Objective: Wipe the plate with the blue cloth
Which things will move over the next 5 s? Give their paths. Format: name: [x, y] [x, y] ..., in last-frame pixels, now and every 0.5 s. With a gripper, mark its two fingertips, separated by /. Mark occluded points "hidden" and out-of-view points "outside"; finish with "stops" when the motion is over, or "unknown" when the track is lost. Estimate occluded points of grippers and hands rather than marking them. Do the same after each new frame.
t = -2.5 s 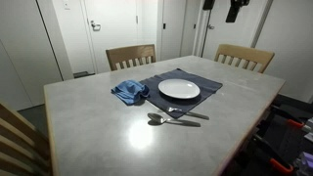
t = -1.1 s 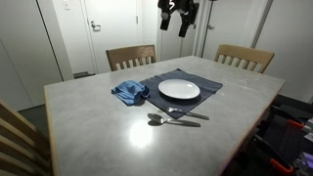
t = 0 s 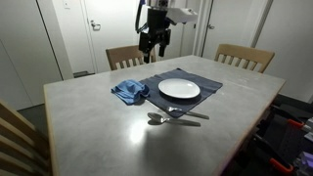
blue cloth: [131, 91] [131, 91] [131, 91] [131, 91] [131, 91] [131, 91] [132, 90] [134, 89] [142, 81] [149, 73] [153, 65]
gripper: [160, 56]/[147, 62] [145, 67]/[128, 72] [146, 77]/[128, 83] [137, 75]/[119, 79] [139, 84]/[122, 88] [140, 86]/[124, 91] [137, 90]/[130, 92] [137, 84]/[136, 84] [134, 71]/[132, 71] [149, 65]/[148, 65] [155, 59]/[154, 59]

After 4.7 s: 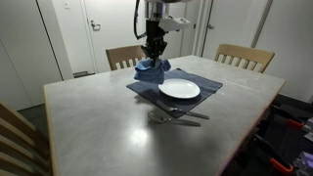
blue cloth: [152, 70] [153, 63] [153, 67] [156, 74] [160, 82] [167, 84] [175, 79] [179, 83] [182, 88] [174, 91] [163, 87]
gripper: [154, 65]/[153, 66] [157, 58]/[156, 58] [157, 61]/[156, 61] [164, 74]/[163, 75] [163, 78]/[162, 79] [172, 82]/[171, 82] [178, 74]/[177, 75] [182, 81]/[181, 81] [185, 84]/[184, 85] [175, 89]/[174, 90] [163, 84]/[162, 85]

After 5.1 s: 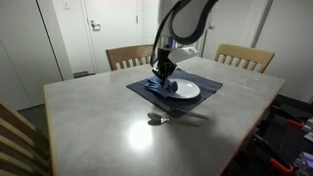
blue cloth: [161, 87] [170, 84] [178, 87] [178, 90] [170, 86] [180, 87] [177, 87] [170, 87] [175, 87] [177, 89] [160, 84]
gripper: [164, 84]/[163, 84] [173, 82]/[172, 83] [185, 86]/[184, 87] [180, 91]/[179, 92] [171, 86]/[171, 87] [183, 83]/[182, 84] [181, 89]/[180, 90] [171, 87]/[170, 88] [181, 84]/[180, 85] [180, 89]/[179, 90] [163, 81]/[162, 82]

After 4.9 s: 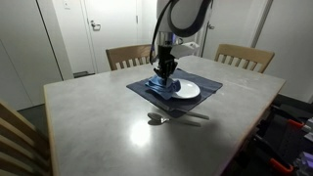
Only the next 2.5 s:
blue cloth: [162, 87] [144, 72] [132, 80] [133, 88] stops
gripper: [166, 84]/[165, 84] [146, 67]/[145, 67] [135, 74]/[134, 75] [138, 85]/[137, 85] [141, 86]/[137, 87] [148, 70]/[136, 73]

